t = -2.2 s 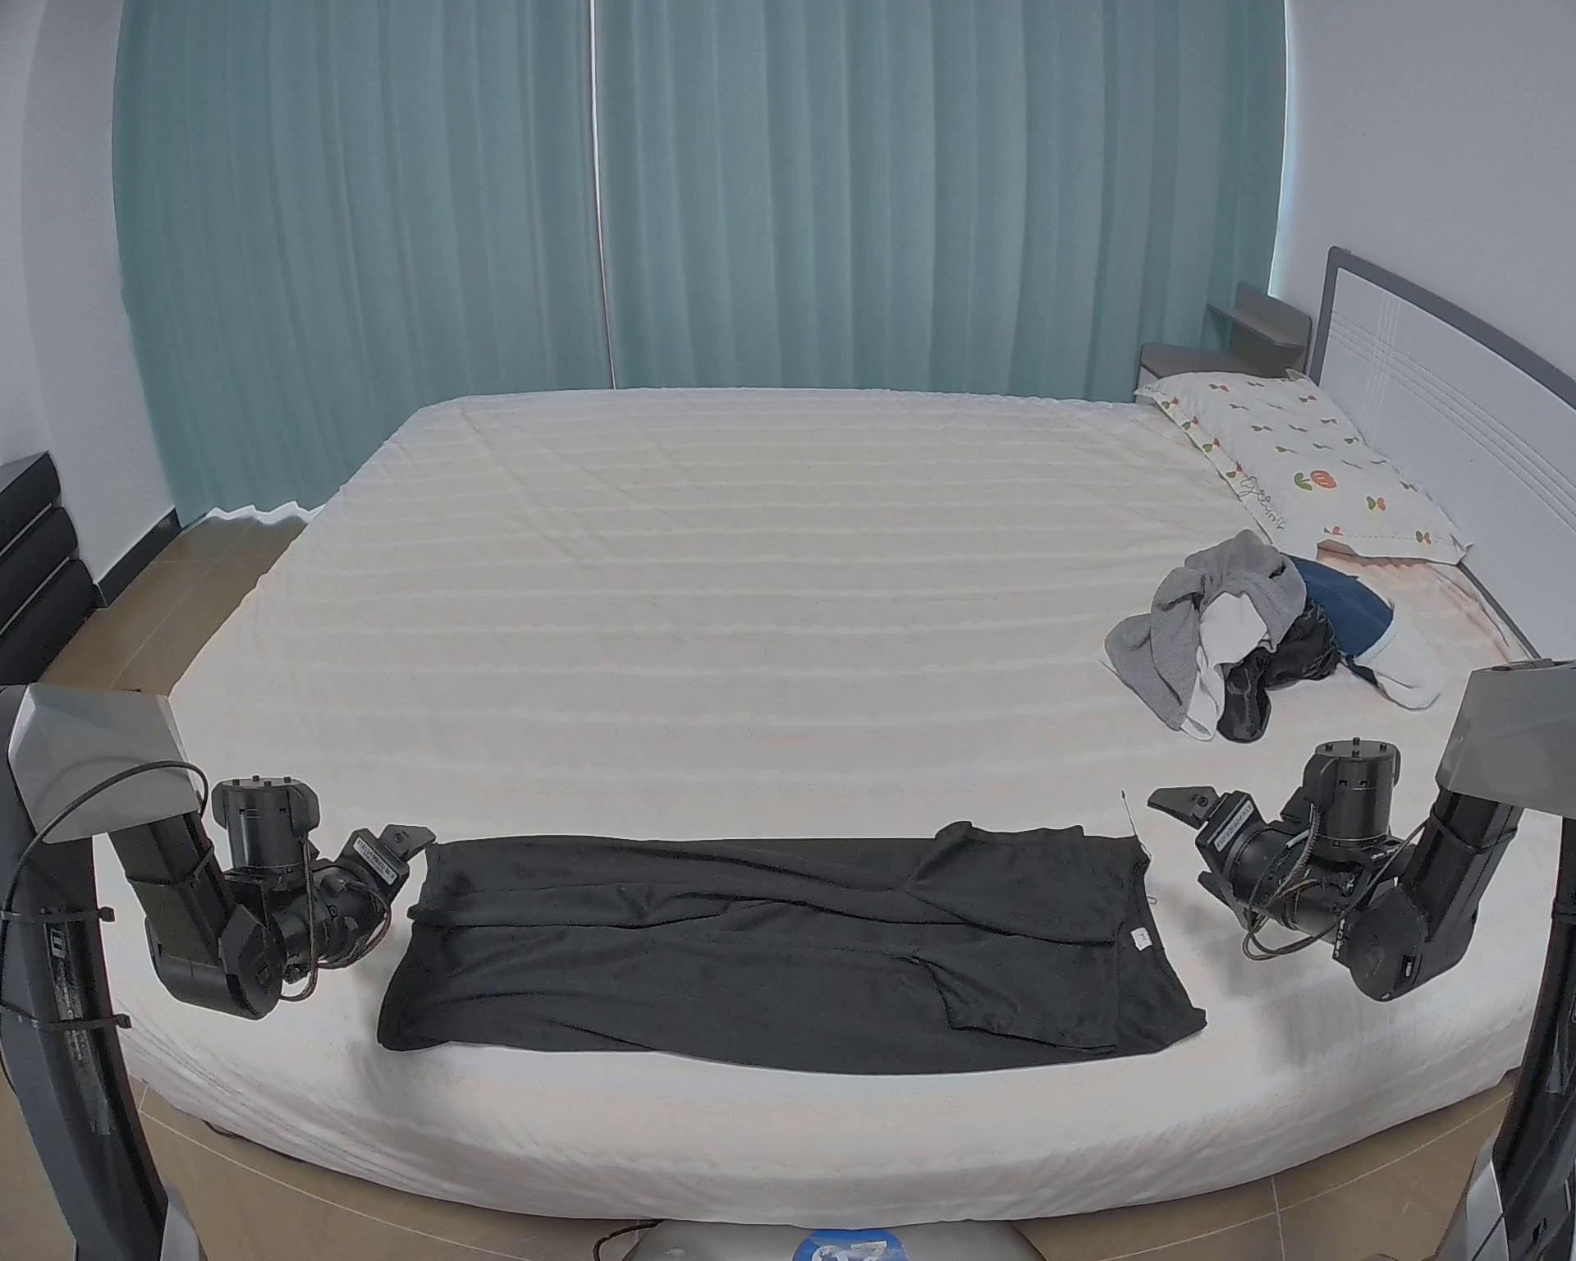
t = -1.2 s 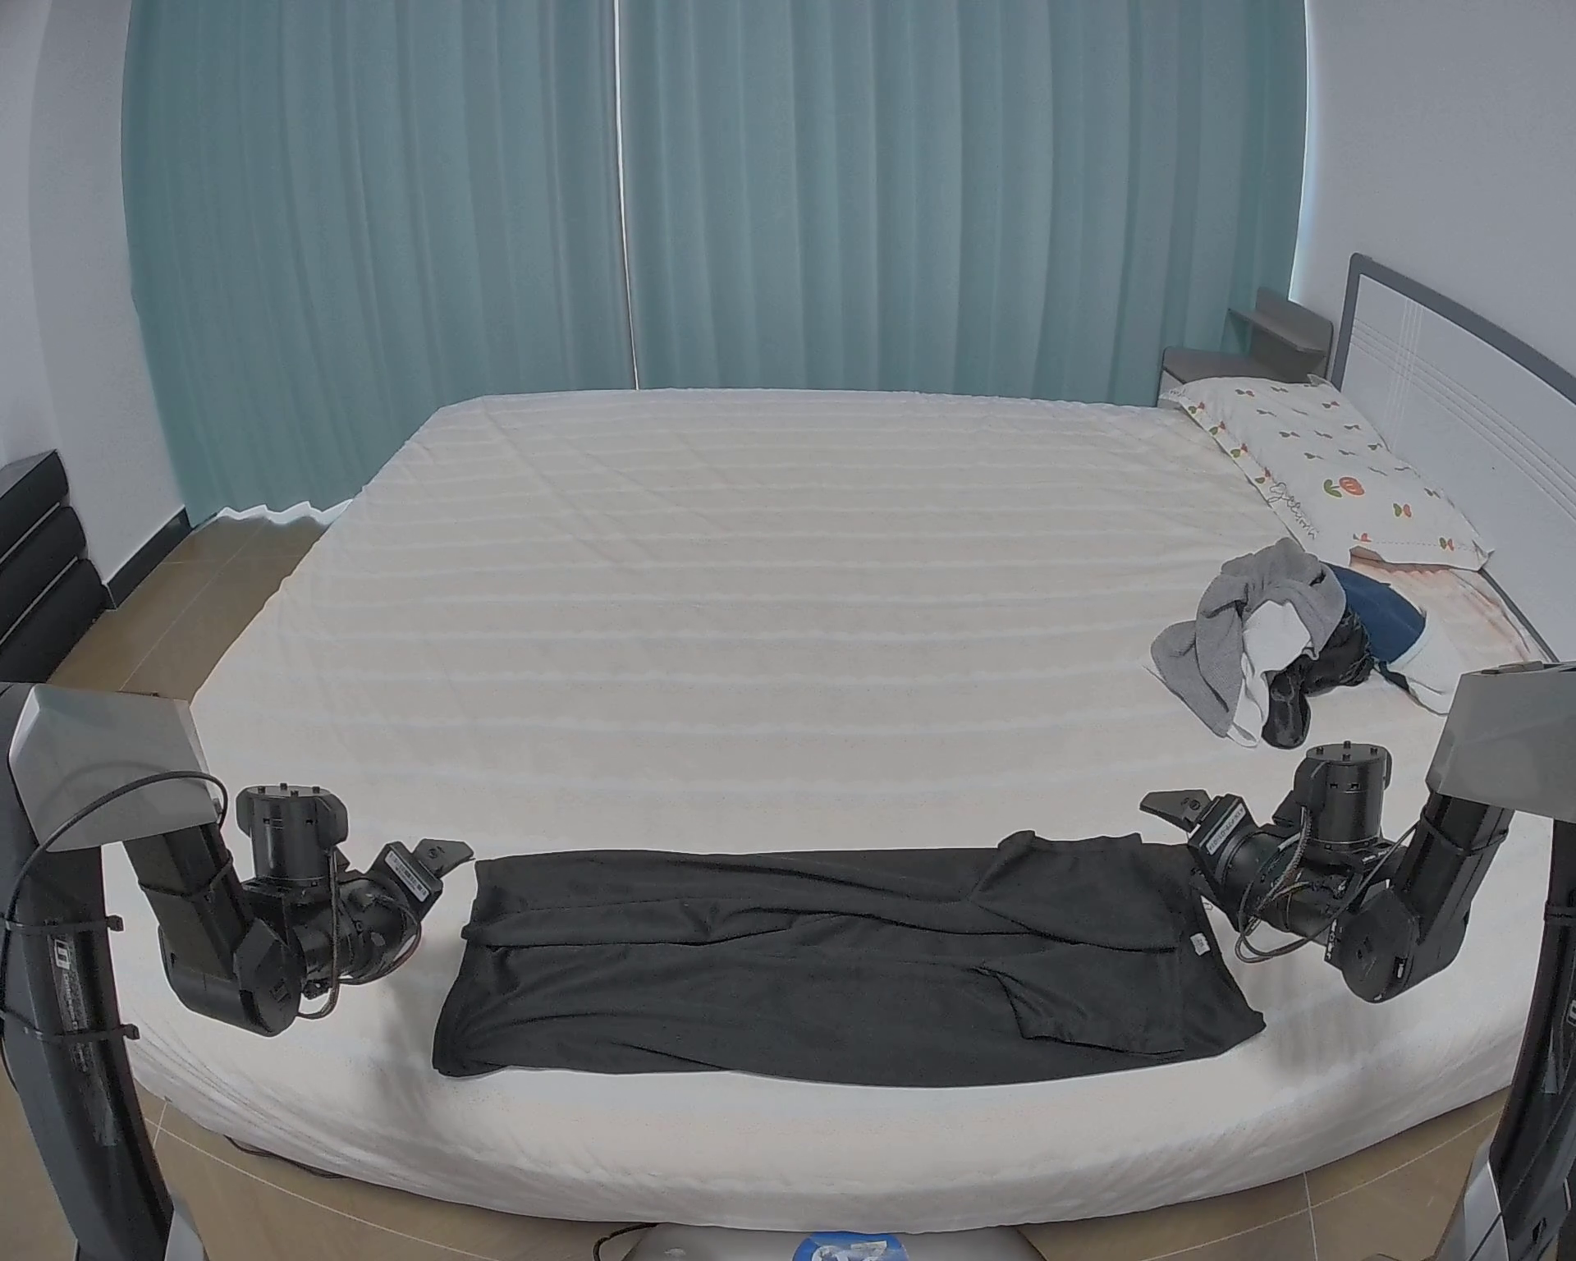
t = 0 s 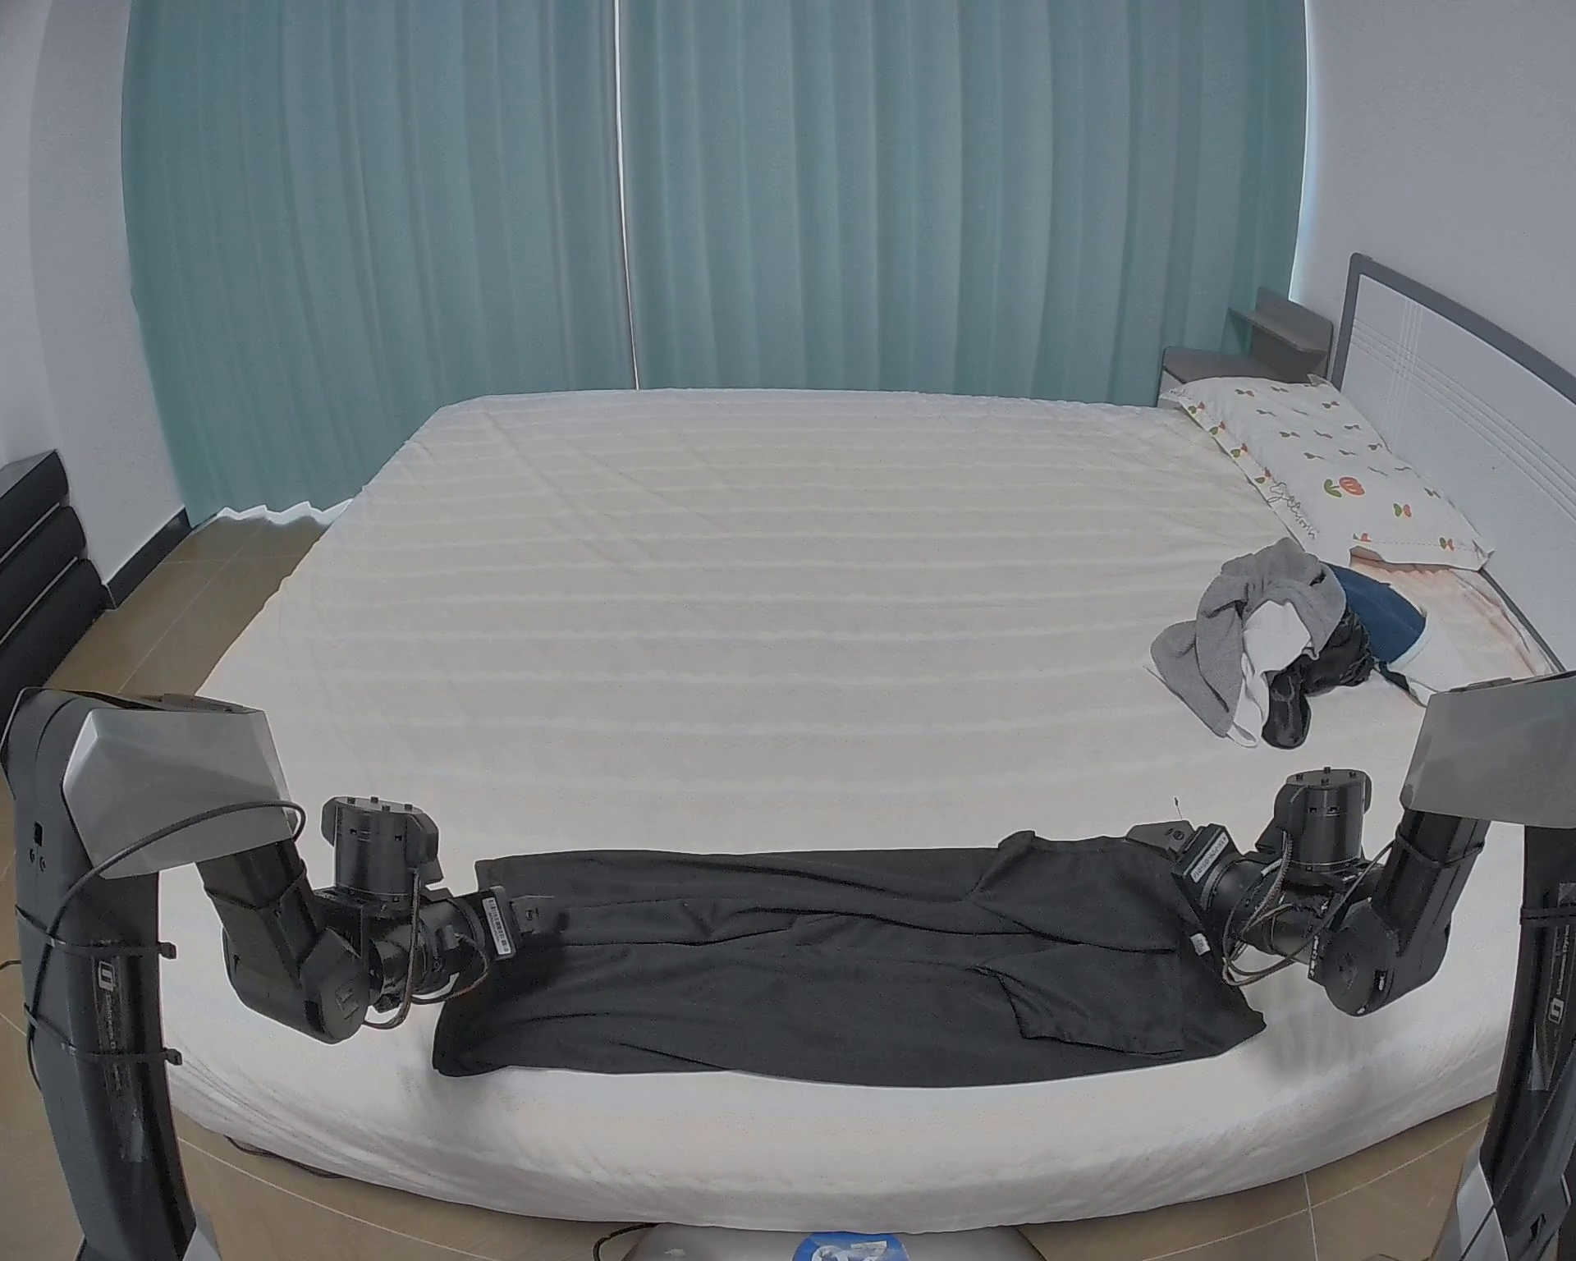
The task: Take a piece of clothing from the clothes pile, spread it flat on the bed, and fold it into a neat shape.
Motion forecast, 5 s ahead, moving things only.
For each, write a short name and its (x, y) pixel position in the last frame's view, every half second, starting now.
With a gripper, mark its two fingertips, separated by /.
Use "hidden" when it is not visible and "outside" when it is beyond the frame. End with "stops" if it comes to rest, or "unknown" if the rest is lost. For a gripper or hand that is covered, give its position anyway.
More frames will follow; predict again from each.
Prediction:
robot's left gripper: (459, 923)/(552, 903) (473, 940)/(564, 919) (510, 932)/(522, 929) (494, 925)/(500, 923) (469, 908)/(475, 907) (461, 908)/(468, 906) (450, 926)/(504, 909) (445, 907)/(529, 874) (454, 926)/(544, 905) (455, 933)/(545, 912) (483, 929)/(522, 920)
robot's right gripper: (1136, 825)/(1183, 899) (1135, 828)/(1182, 902) (1134, 830)/(1181, 904) (1142, 823)/(1188, 897) (1168, 798)/(1210, 875) (1186, 787)/(1224, 865) (1185, 789)/(1223, 867) stops

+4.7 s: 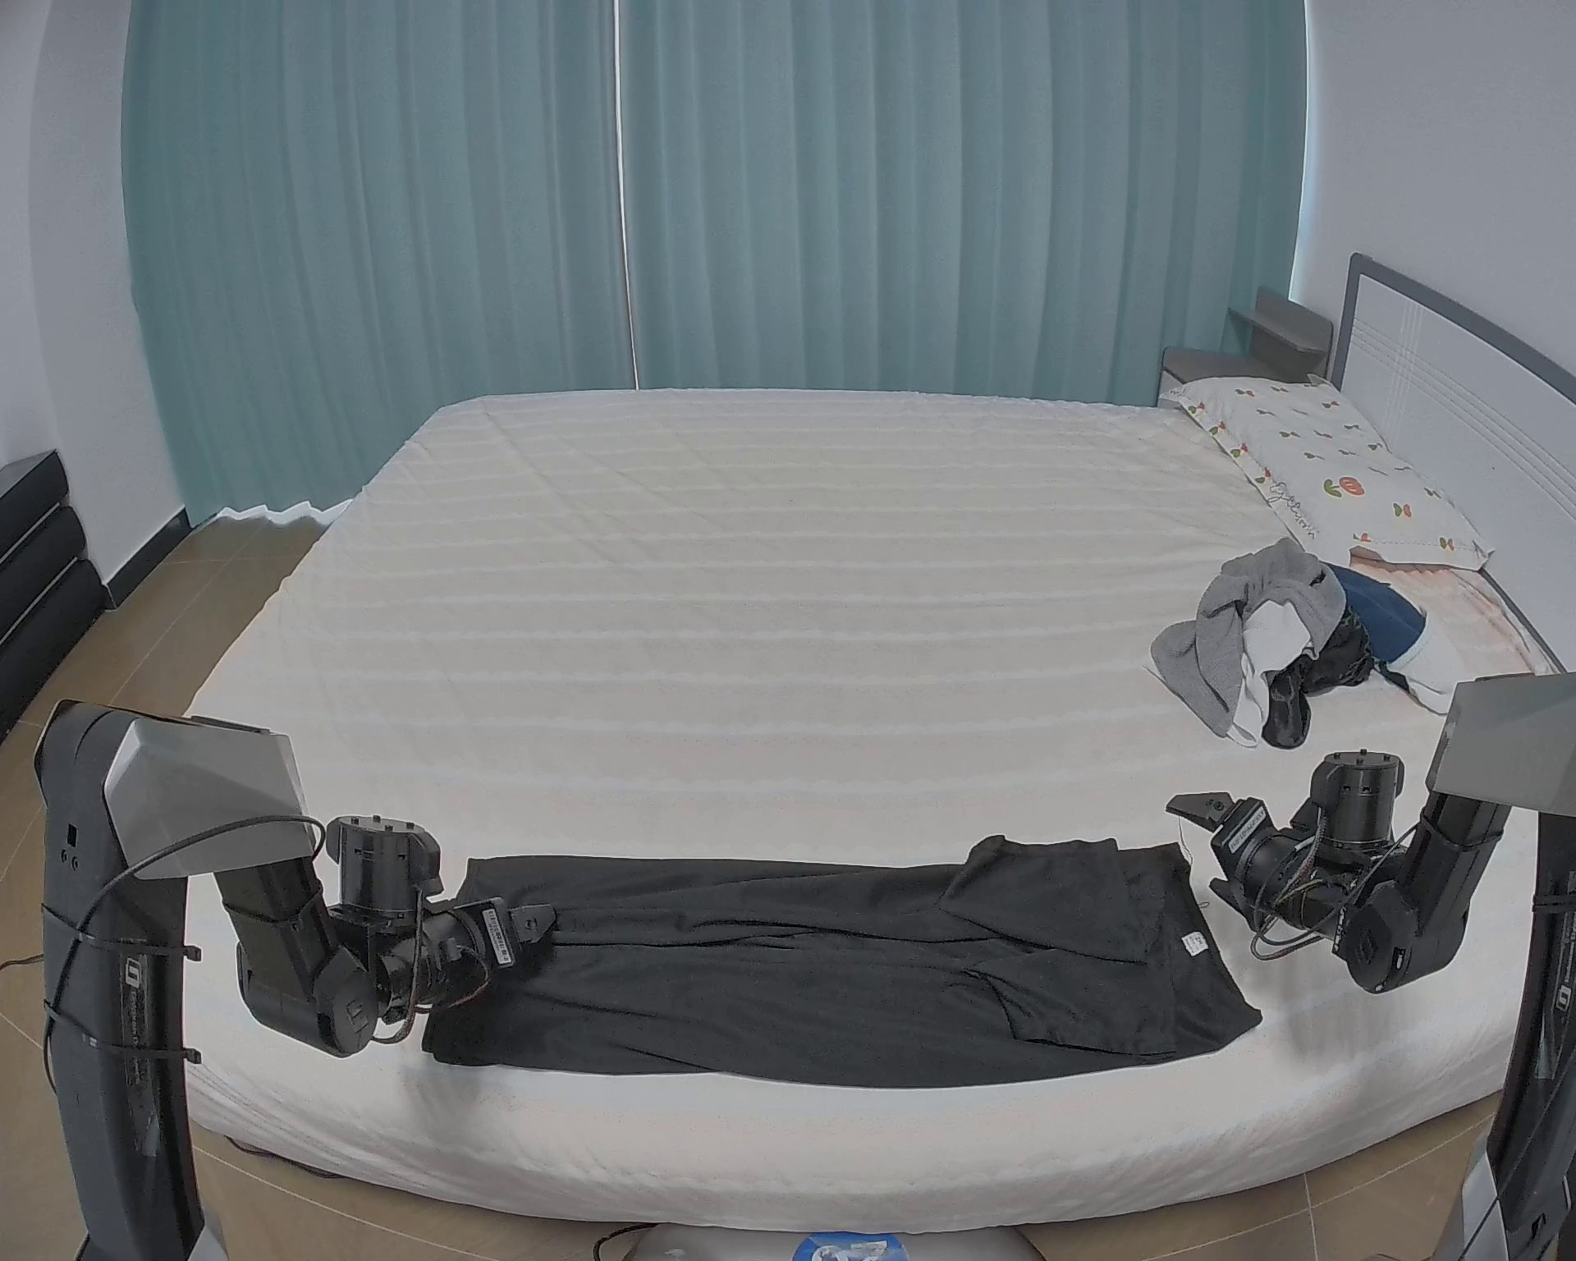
black trousers: (842, 965) (840, 965) (832, 963) (823, 961) (817, 955) (813, 935) (807, 915) (772, 917) (714, 919) (645, 919) (571, 919)
robot's left gripper: (458, 931)/(549, 910) (495, 924)/(503, 922) (463, 889)/(471, 887) (447, 873)/(454, 871) (442, 865)/(449, 863) (444, 858)/(451, 855) (479, 841)/(486, 837) (506, 823)/(513, 819) (535, 822)/(543, 817) (566, 825)/(574, 821) (615, 819)/(624, 815)
robot's right gripper: (1177, 795)/(1216, 873) (1177, 796)/(1216, 874) (1178, 796)/(1217, 873) (1179, 795)/(1218, 872) (1180, 795)/(1218, 872) (1179, 795)/(1218, 872) (1177, 795)/(1216, 873) (1175, 799)/(1214, 876) (1163, 818)/(1204, 893) (1147, 833)/(1190, 906) (1143, 839)/(1187, 911)

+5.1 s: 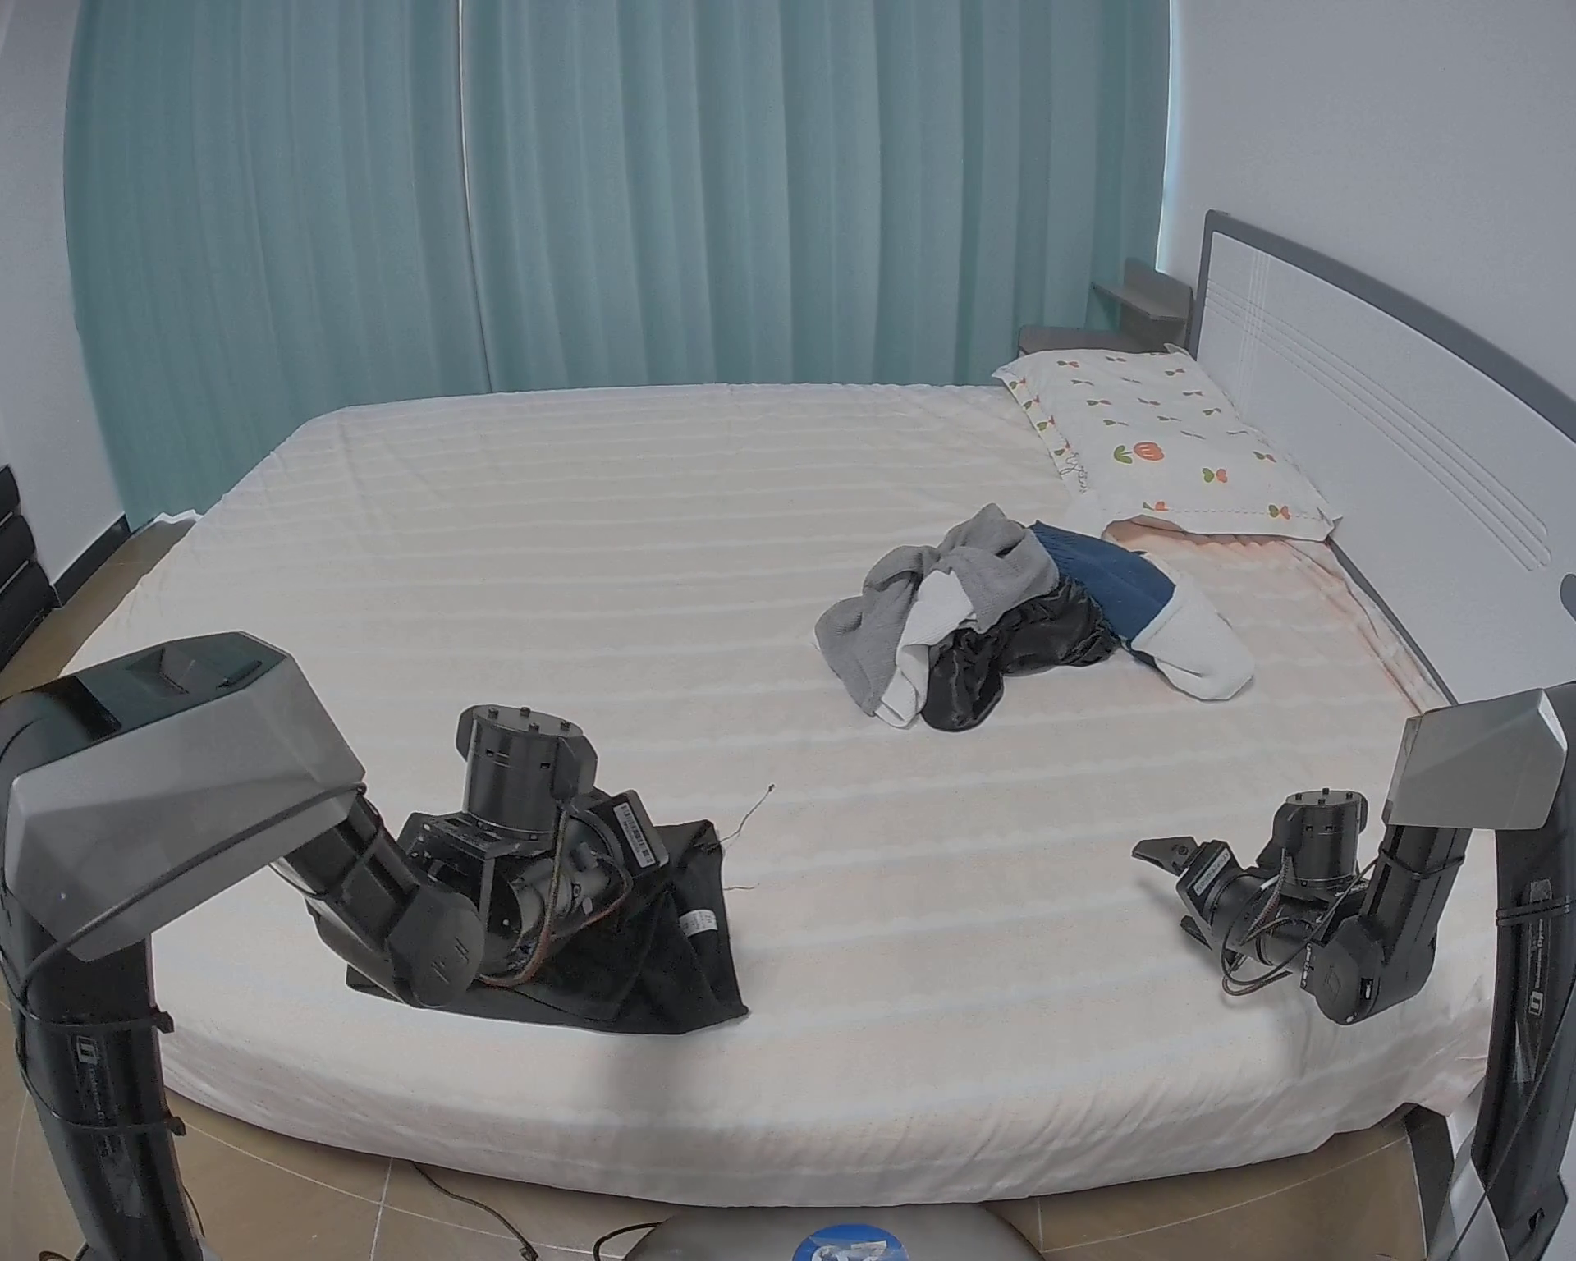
black trousers: (556, 919) (527, 929) (542, 933) (542, 933) (596, 936) (705, 940) (821, 939) (901, 942) (918, 948) stops
robot's left gripper: (623, 828)/(632, 824) (611, 871)/(691, 833) (531, 872)/(615, 800) (456, 889)/(504, 796) (431, 898)/(465, 801) (433, 904)/(468, 808) stops
robot's right gripper: (1143, 840)/(1187, 911) (1143, 841)/(1187, 912) (1142, 842)/(1187, 913) (1142, 844)/(1187, 914) (1141, 843)/(1186, 913) (1135, 842)/(1180, 911) (1098, 831)/(1148, 898) (1046, 838)/(1101, 904) (1048, 848)/(1101, 916) (1078, 874)/(1081, 878) (1102, 818)/(1104, 822)

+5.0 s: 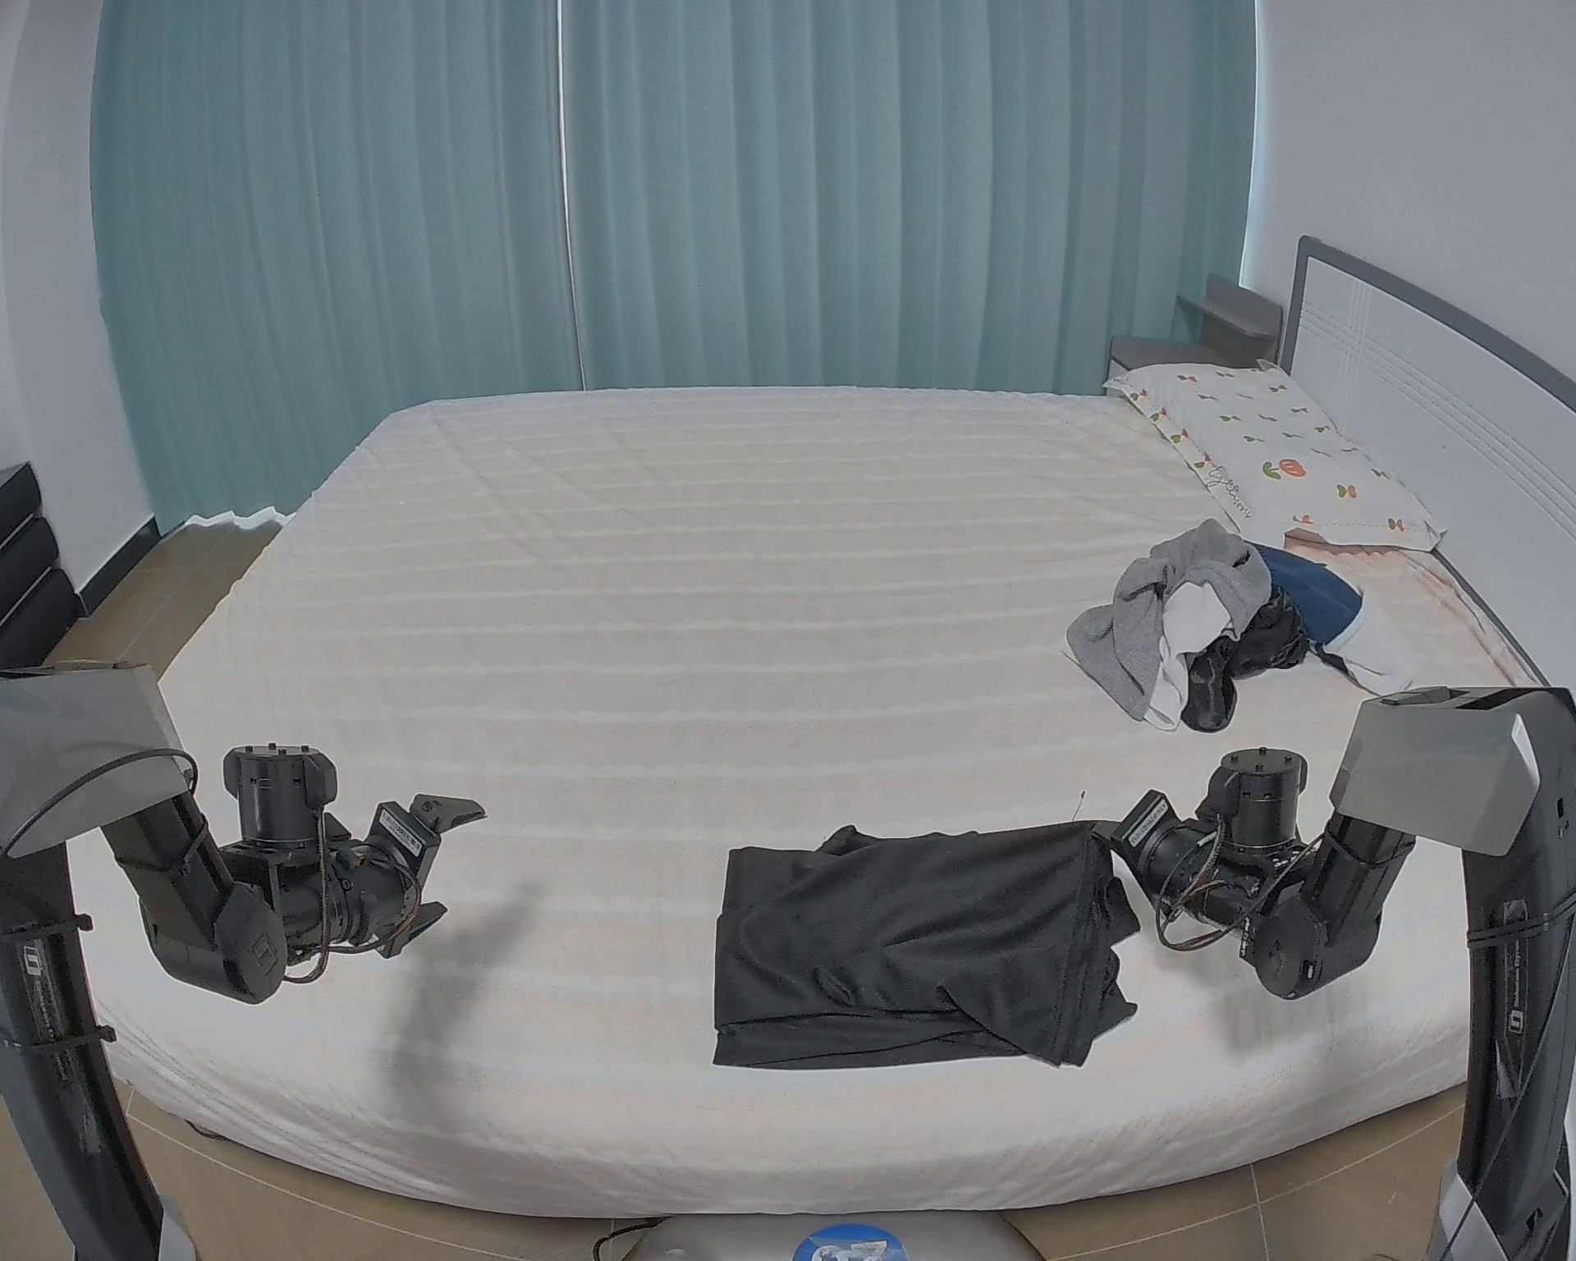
robot's right gripper: (1102, 818)/(1104, 822) (1084, 795)/(1125, 864) (1070, 924)/(1115, 973) (1053, 973)/(1109, 1008) (1033, 991)/(1093, 1022) (1019, 1002)/(1081, 1031) (1066, 1039)/(1070, 1040) (1117, 1015)/(1121, 1017) (1137, 996)/(1141, 997) (1119, 934)/(1182, 964) (1092, 837)/(1143, 893)

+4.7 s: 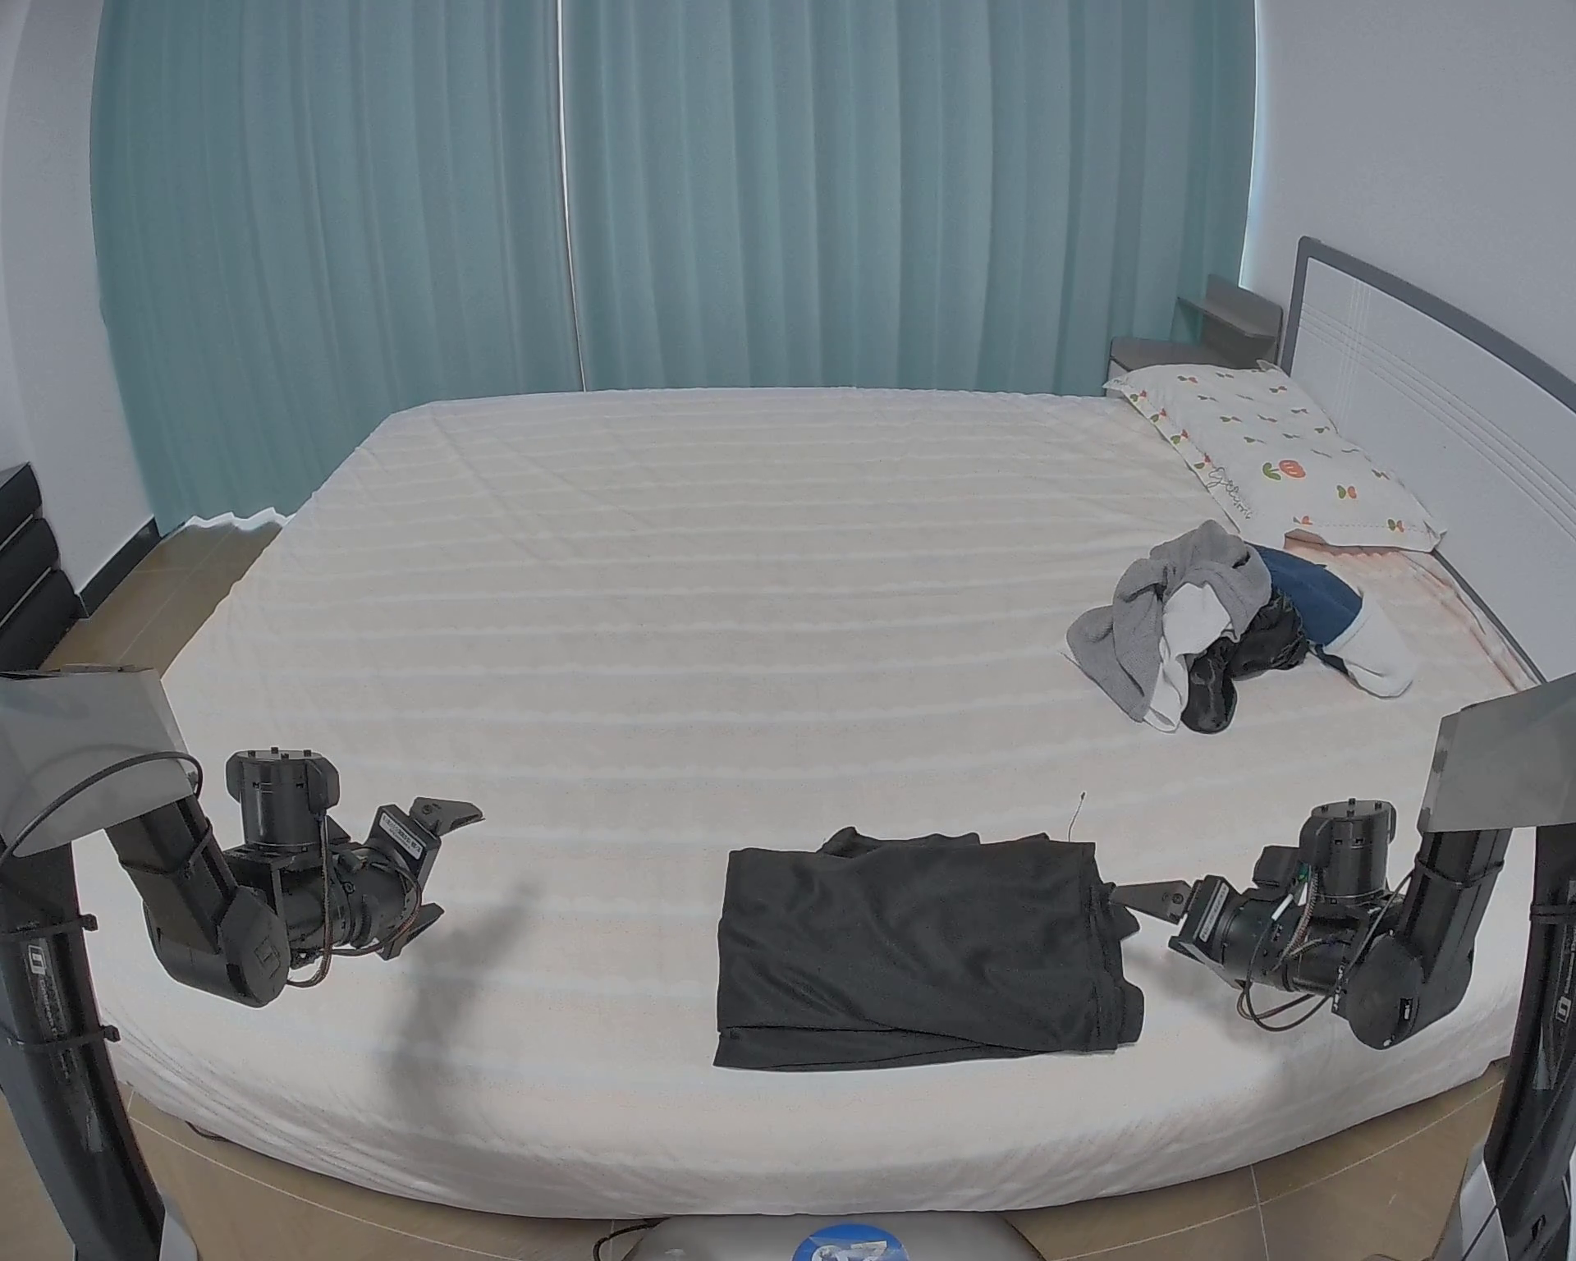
black trousers: (923, 948) (927, 973) (931, 992) (932, 989) (933, 986) (933, 985) (930, 954) (924, 917) stops
robot's right gripper: (1119, 885)/(1174, 932) (1075, 837)/(1126, 893) (1089, 861)/(1098, 872) (1109, 843)/(1112, 846) (1122, 827)/(1124, 830) (1109, 807)/(1150, 866) (1122, 886)/(1164, 935) (1092, 914)/(1141, 952) (1084, 933)/(1114, 953) (1127, 961)/(1130, 962) (1135, 972)/(1138, 974)

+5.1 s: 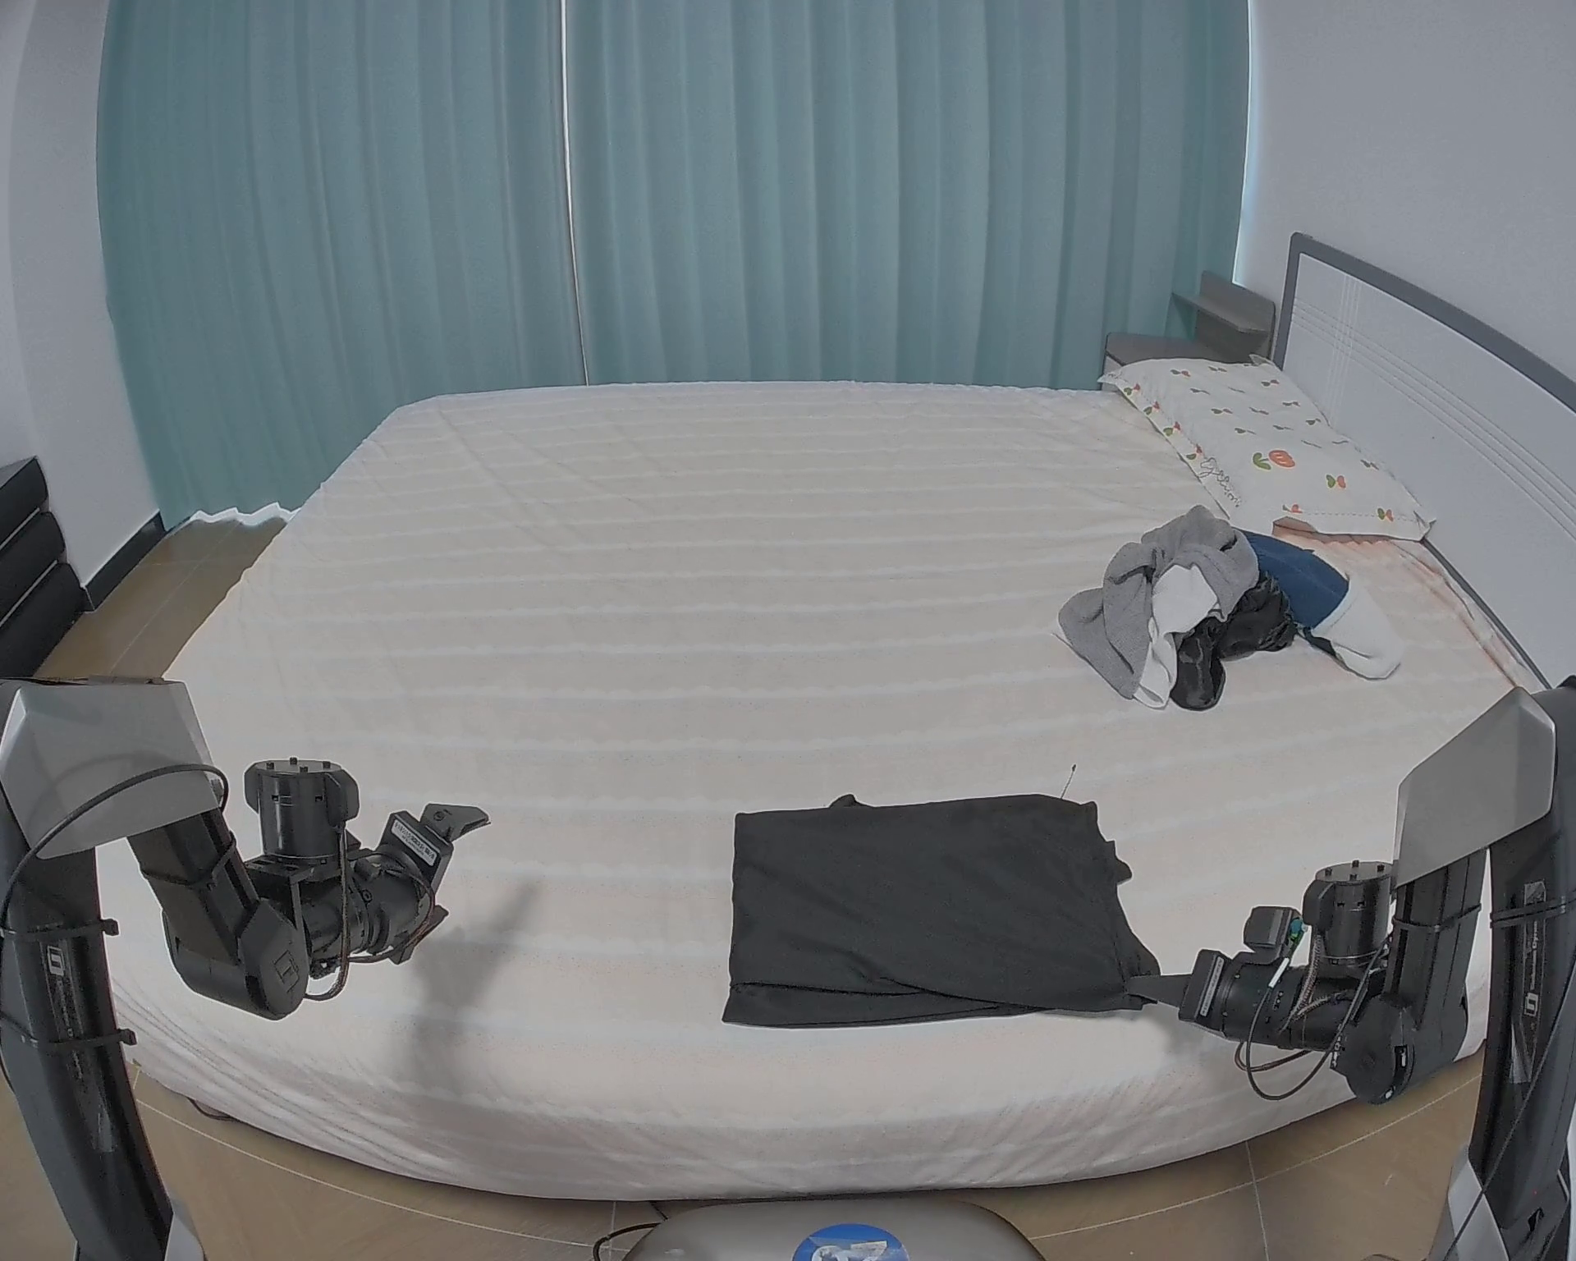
black trousers: (933, 914) (933, 914) (933, 914) (874, 915) (794, 921) (739, 928) stops
robot's left gripper: (443, 906)/(482, 816) (443, 905)/(483, 816) (449, 900)/(489, 811) (484, 907)/(529, 818) (514, 910)/(573, 833) (508, 905)/(578, 846) (532, 920)/(605, 866) (551, 893)/(559, 886) (542, 892)/(548, 888) stops
robot's right gripper: (1136, 972)/(1139, 974) (1124, 948)/(1167, 972) (1159, 862)/(1194, 918) stops

